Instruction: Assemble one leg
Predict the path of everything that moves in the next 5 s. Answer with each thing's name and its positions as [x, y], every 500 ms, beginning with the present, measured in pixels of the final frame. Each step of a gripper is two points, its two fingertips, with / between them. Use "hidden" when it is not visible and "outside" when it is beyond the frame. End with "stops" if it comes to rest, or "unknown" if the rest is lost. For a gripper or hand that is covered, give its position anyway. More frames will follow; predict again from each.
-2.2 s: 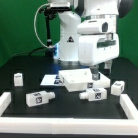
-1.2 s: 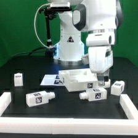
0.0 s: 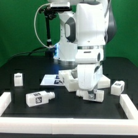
white table leg with tags: [91, 96] [64, 77] [57, 78] [50, 79] [43, 83] [44, 85] stops
white square tabletop: [84, 79] [84, 79] [84, 79] [84, 79] [84, 79] [84, 79] [84, 79] [82, 79] [81, 78] [82, 72] [86, 70]
gripper: [92, 99]/[94, 96] [63, 80]/[66, 78] [57, 77]/[61, 75] [43, 83]/[49, 82] [38, 85]/[44, 83] [39, 81]/[53, 77] [59, 77]/[73, 75] [58, 85]/[72, 81] [59, 84]/[67, 83] [62, 74]/[63, 74] [61, 74]/[63, 74]

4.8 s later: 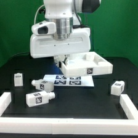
white square tabletop: [83, 64] [89, 78] [86, 83] [96, 101] [98, 107] stops
gripper: [60, 68]/[62, 67] [61, 80]/[63, 80] [57, 86]/[59, 85] [66, 108]/[68, 108] [68, 112]/[70, 112] [63, 112]/[74, 112] [69, 91]/[91, 92] [74, 88]/[96, 90] [103, 76]/[124, 80] [103, 79]/[123, 84] [108, 83]/[127, 88]

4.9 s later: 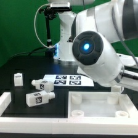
white table leg with tags: [118, 88] [118, 88] [117, 88] [112, 78] [107, 73] [105, 73] [113, 71] [125, 79] [131, 79] [131, 85] [126, 92]
gripper: [109, 81]/[128, 87] [109, 85]/[127, 91] [112, 87]/[126, 92] [107, 79]/[115, 80] [98, 71]/[107, 72] [97, 68]/[107, 68] [107, 62]/[119, 61] [118, 67]/[131, 66] [124, 67]/[136, 65] [125, 73]/[137, 72] [119, 80]/[131, 79]

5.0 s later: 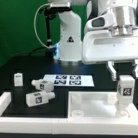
white table leg with tags: [126, 92] [125, 94] [124, 97] [125, 97] [125, 97] [125, 97] [125, 97] [126, 96] [125, 96] [124, 95] [122, 95]
gripper: [119, 80]/[131, 79] [116, 85]/[127, 84] [119, 85]/[130, 84] [119, 85]/[130, 84] [119, 84]/[131, 84] [119, 85]/[131, 84] [119, 84]/[131, 84] [119, 84]/[131, 83] [119, 84]/[131, 83] [119, 85]/[130, 84] [117, 82]/[128, 81]

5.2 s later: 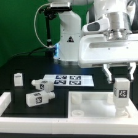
white table leg with tags: [121, 94] [128, 93] [126, 96] [127, 96] [124, 96] [125, 97] [126, 97] [126, 98] [124, 98] [122, 98] [124, 96]
gripper: [115, 82]/[126, 82] [122, 81]/[134, 80] [120, 84]/[132, 83] [120, 84]/[132, 84] [117, 84]/[129, 84] [117, 84]/[129, 84] [120, 84]/[132, 84] [121, 85]/[133, 84] [118, 84]/[130, 84] [118, 85]/[130, 84] [120, 83]/[132, 82]

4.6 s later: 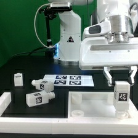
white table leg with tags: [122, 98] [125, 96] [127, 94] [125, 95] [121, 97] [122, 99] [124, 101] [120, 101] [123, 101] [123, 102] [122, 102]
gripper: [116, 85]/[128, 84] [122, 81]/[134, 80] [121, 82]/[133, 82] [119, 83]/[130, 82] [114, 85]/[126, 84] [114, 88]/[126, 88] [118, 89]/[130, 89] [111, 89]/[136, 89] [118, 92]/outside [112, 92]/outside [116, 92]/[133, 93]

